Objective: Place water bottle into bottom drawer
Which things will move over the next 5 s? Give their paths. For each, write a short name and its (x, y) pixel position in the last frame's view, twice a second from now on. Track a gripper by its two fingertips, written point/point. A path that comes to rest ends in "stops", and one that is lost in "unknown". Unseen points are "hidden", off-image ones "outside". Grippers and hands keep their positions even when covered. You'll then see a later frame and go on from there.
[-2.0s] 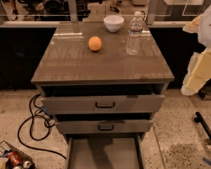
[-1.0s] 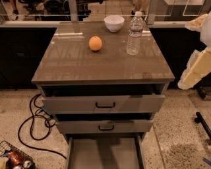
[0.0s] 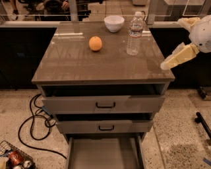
white robot gripper with yellow fingers: (162, 67)/(178, 21) (154, 58)/(172, 20) (146, 49)/(165, 19) (143, 48)/(161, 20) (137, 46)/(154, 20) (133, 40)/(148, 18) (130, 34)/(143, 16) (129, 33)/(139, 18) (128, 31)/(136, 20) (128, 30)/(134, 22) (128, 29)/(134, 21)

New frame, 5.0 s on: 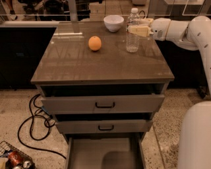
clear plastic water bottle: (133, 31) (147, 23) (156, 26) (159, 41) (154, 71) (150, 80) (149, 90) (149, 107) (147, 119) (144, 129) (140, 137)
white robot gripper with yellow fingers: (128, 29)/(134, 21) (142, 21)/(149, 10) (150, 25)/(159, 12) (152, 41)/(162, 27) (147, 71)/(156, 57) (144, 81)/(153, 67) (143, 91)/(153, 77) (143, 110)/(153, 94) (142, 123)/(151, 106) (140, 132)/(149, 117) (136, 141)/(145, 126)

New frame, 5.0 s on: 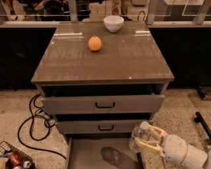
clear plastic water bottle: (140, 137) (139, 138) (137, 138) (135, 139) (131, 141) (127, 145) (122, 150) (116, 149) (111, 151) (107, 152) (104, 154)
white robot gripper with yellow fingers: (136, 141)/(145, 126) (135, 141)/(144, 127) (133, 141)/(141, 127) (131, 142)/(137, 128) (127, 144)/(132, 130) (123, 148)/(128, 134) (119, 152)/(124, 140) (114, 152)/(118, 140) (109, 153)/(114, 141) (105, 155)/(109, 144) (101, 157)/(105, 146)

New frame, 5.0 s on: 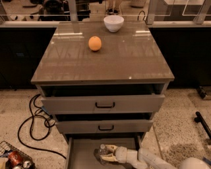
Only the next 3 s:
white robot gripper with yellow fingers: (101, 157)/(105, 146) (100, 157)/(104, 146) (99, 157)/(103, 146) (98, 158)/(102, 147) (98, 158)/(102, 147) (98, 159)/(104, 144) (98, 167)/(107, 140)

